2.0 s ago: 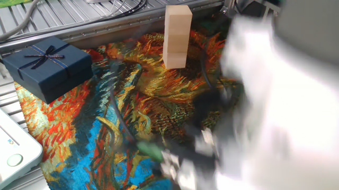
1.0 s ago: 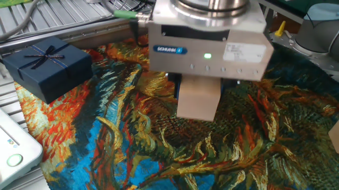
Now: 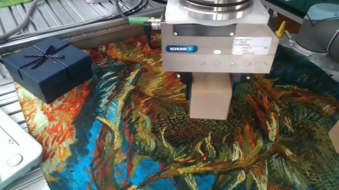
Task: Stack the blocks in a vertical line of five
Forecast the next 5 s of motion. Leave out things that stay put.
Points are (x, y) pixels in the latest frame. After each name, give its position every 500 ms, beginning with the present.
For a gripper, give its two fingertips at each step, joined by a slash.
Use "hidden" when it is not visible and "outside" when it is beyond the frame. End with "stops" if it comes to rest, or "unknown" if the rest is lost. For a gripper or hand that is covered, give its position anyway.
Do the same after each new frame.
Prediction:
light wooden cube: (211, 97) (170, 61) (159, 25) (158, 16) (158, 19) (158, 15) (157, 8) (155, 1) (152, 0) (152, 0) (159, 0)
parallel robot gripper: (189, 99)/(233, 100) (152, 63)/(189, 63) (143, 27)/(175, 27) (143, 18)/(174, 19) (143, 21)/(175, 23) outside outside outside outside outside outside

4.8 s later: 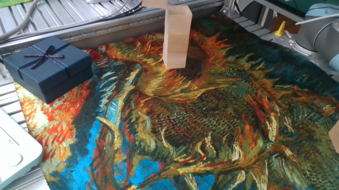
light wooden cube: (155, 0) (166, 0) (172, 0) hidden hidden hidden hidden hidden hidden hidden (175, 0)

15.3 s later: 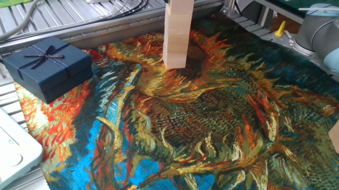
parallel robot gripper: (167, 3)/(194, 3) (165, 2)/(197, 2) outside outside outside outside outside outside outside (173, 1)/(201, 3) (173, 2)/(202, 4)

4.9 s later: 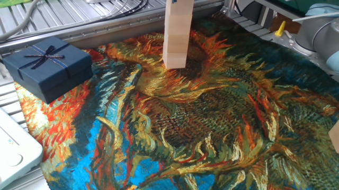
parallel robot gripper: (174, 2)/(201, 4) (168, 3)/(202, 5) (166, 10)/(201, 13) (164, 18)/(199, 21) (164, 20)/(198, 25) (164, 20)/(198, 24) (165, 20)/(197, 24) (172, 20)/(197, 23) (172, 20)/(200, 23) (167, 17)/(200, 20) (164, 14)/(197, 17)

